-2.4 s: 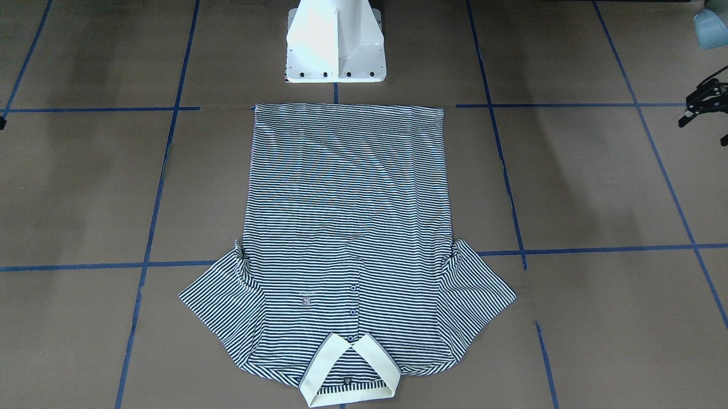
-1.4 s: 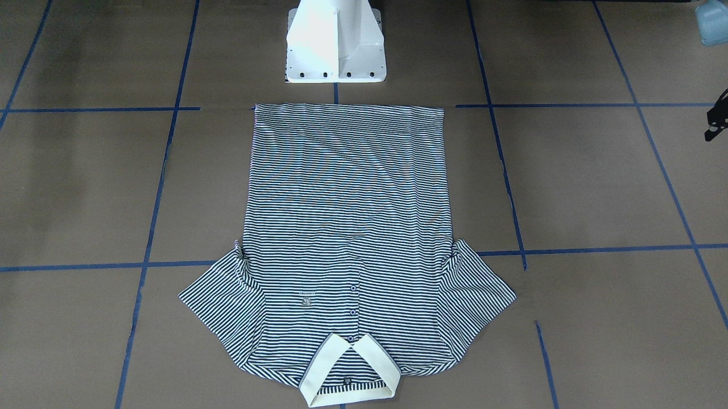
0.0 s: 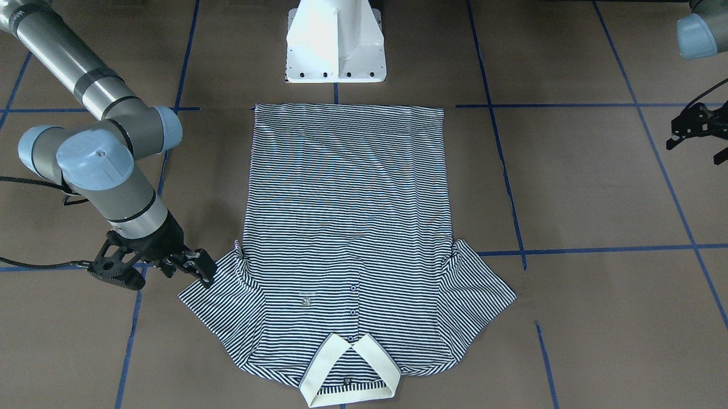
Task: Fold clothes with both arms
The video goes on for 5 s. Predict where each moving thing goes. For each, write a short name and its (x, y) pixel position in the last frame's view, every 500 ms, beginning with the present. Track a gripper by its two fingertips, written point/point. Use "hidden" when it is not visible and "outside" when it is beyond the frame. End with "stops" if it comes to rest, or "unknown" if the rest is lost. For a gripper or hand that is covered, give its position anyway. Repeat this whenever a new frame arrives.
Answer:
robot's left gripper: (713, 163)/(668, 148) (712, 165)/(667, 150) (711, 165)/(667, 149) (711, 165)/(666, 149) (709, 161)/(664, 144) (705, 152)/(660, 132) (694, 157)/(649, 140) (607, 224)/(563, 219) (554, 279)/(515, 281) (525, 288)/(493, 289) (507, 291)/(502, 292)
robot's right gripper: (207, 299)/(172, 288) (197, 312)/(166, 301) (191, 309)/(175, 303) (196, 302)/(187, 299) (213, 295)/(212, 295) (283, 297)/(282, 297) (311, 318)/(296, 309) (294, 235)/(256, 220) (254, 182)/(218, 172) (246, 181)/(210, 170) (246, 181)/(211, 170)

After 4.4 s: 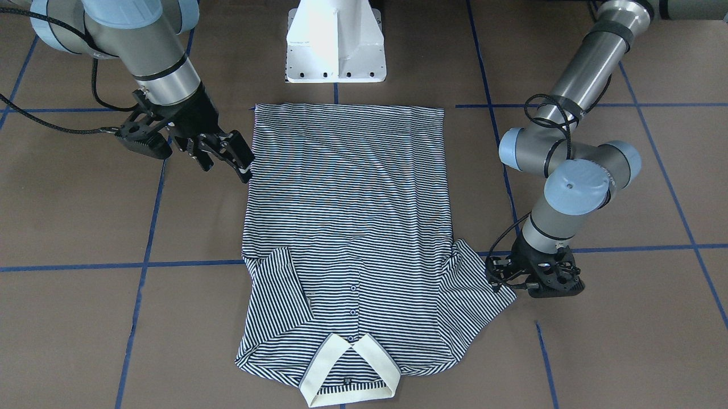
robot's left gripper: (530, 287)/(495, 289) (513, 291)/(499, 291) (487, 290)/(485, 290) (415, 277)/(414, 277) (406, 277)/(390, 279) (411, 211)/(376, 212) (421, 182)/(388, 181) (423, 182)/(390, 182) (421, 181)/(389, 181) stops
robot's right gripper: (247, 180)/(211, 170) (246, 182)/(210, 171) (249, 180)/(213, 169) (248, 180)/(212, 169) (253, 177)/(217, 168) (298, 135)/(265, 128) (305, 86)/(275, 79) (284, 97)/(259, 89) (276, 109)/(253, 100) (272, 109)/(254, 101) (261, 105)/(261, 105)

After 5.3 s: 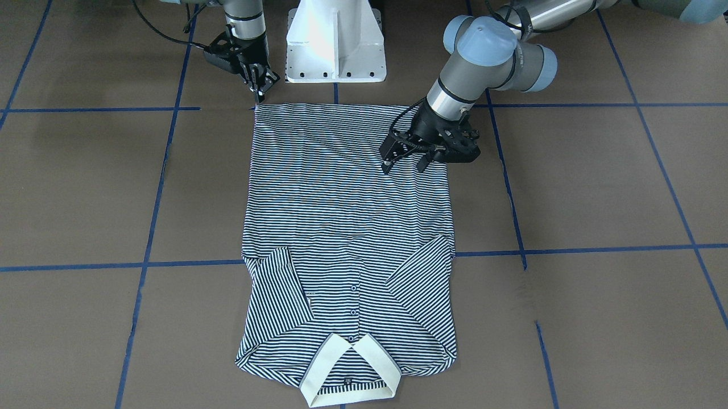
robot's left gripper: (418, 171)/(385, 172) (427, 158)/(395, 158) (425, 157)/(394, 156) (425, 156)/(393, 156) (425, 156)/(393, 156) (428, 145)/(397, 146) (442, 119)/(415, 125) (448, 113)/(424, 120) (444, 113)/(429, 117) (433, 112)/(431, 112) (420, 82)/(420, 82)
robot's right gripper: (261, 103)/(261, 103) (259, 107)/(255, 105) (265, 114)/(246, 104) (269, 116)/(252, 107) (259, 108)/(257, 107) (260, 104)/(259, 104) (262, 100)/(261, 100) (262, 100)/(262, 100) (262, 100)/(262, 100) (262, 100)/(262, 100) (262, 91)/(261, 91)

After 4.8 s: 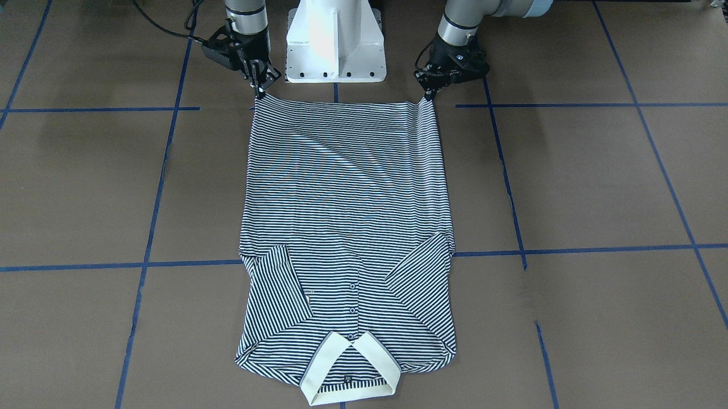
striped polo shirt: (347, 245) (347, 235) (347, 224) (349, 236) (352, 251) stops
robot's left gripper: (428, 100)/(427, 101) (412, 58)/(411, 58) (419, 77)/(418, 77) (434, 169)/(433, 169) (462, 234)/(462, 235) (468, 261)/(468, 262) (470, 264)/(465, 267) (462, 254)/(456, 257) stops
robot's right gripper: (262, 99)/(261, 99) (256, 68)/(256, 68) (254, 85)/(254, 85) (251, 163)/(251, 163) (240, 251)/(240, 251) (246, 285)/(245, 285) (252, 291)/(245, 287) (265, 252)/(242, 240) (272, 222)/(252, 209) (263, 201)/(244, 188) (256, 196)/(244, 187)

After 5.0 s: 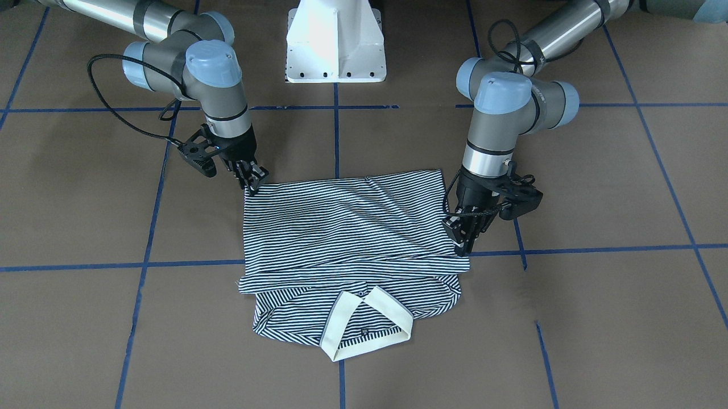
striped polo shirt: (354, 259) (327, 212) (301, 165) (282, 132) (283, 133) (283, 134) (283, 134) (285, 135) (302, 142) (322, 155) (346, 187)
robot's left gripper: (465, 253)/(459, 256) (466, 253)/(460, 256) (422, 226)/(415, 227) (402, 172)/(384, 170) (408, 127)/(384, 131) (406, 114)/(382, 121) (405, 117)/(383, 124) (397, 121)/(389, 124) (403, 133)/(402, 133) (437, 189)/(436, 189) (453, 299)/(452, 300)
robot's right gripper: (258, 197)/(243, 186) (249, 176)/(248, 176) (243, 66)/(242, 65) (242, 32)/(235, 29) (251, 66)/(222, 49) (249, 81)/(218, 61) (249, 87)/(218, 67) (249, 90)/(219, 69) (249, 91)/(219, 70) (249, 94)/(219, 73) (263, 96)/(233, 76)

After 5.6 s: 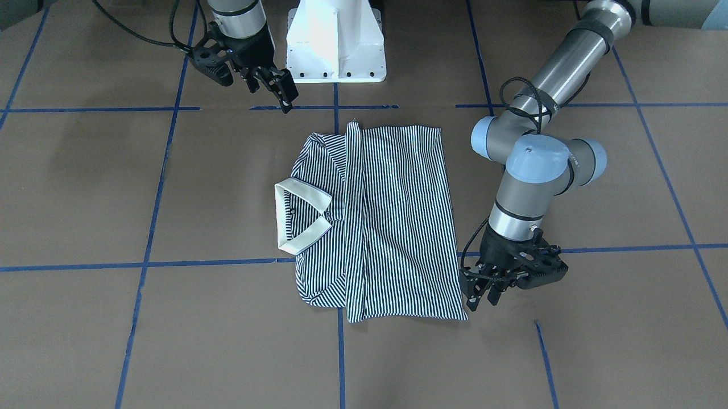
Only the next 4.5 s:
robot's left gripper: (489, 307)/(473, 311) (497, 256)/(478, 258) (495, 242)/(476, 245) (491, 239)/(472, 242) (489, 238)/(470, 241) (488, 237)/(468, 240) (484, 235)/(464, 238) (486, 233)/(466, 237) stops
robot's right gripper: (286, 110)/(256, 92) (321, 125)/(286, 112) (351, 137)/(313, 133) (368, 143)/(332, 142) (362, 144)/(327, 143) (306, 139)/(269, 139) (290, 132)/(251, 134) (342, 158)/(304, 158) (361, 178)/(323, 178) (340, 196)/(302, 196)

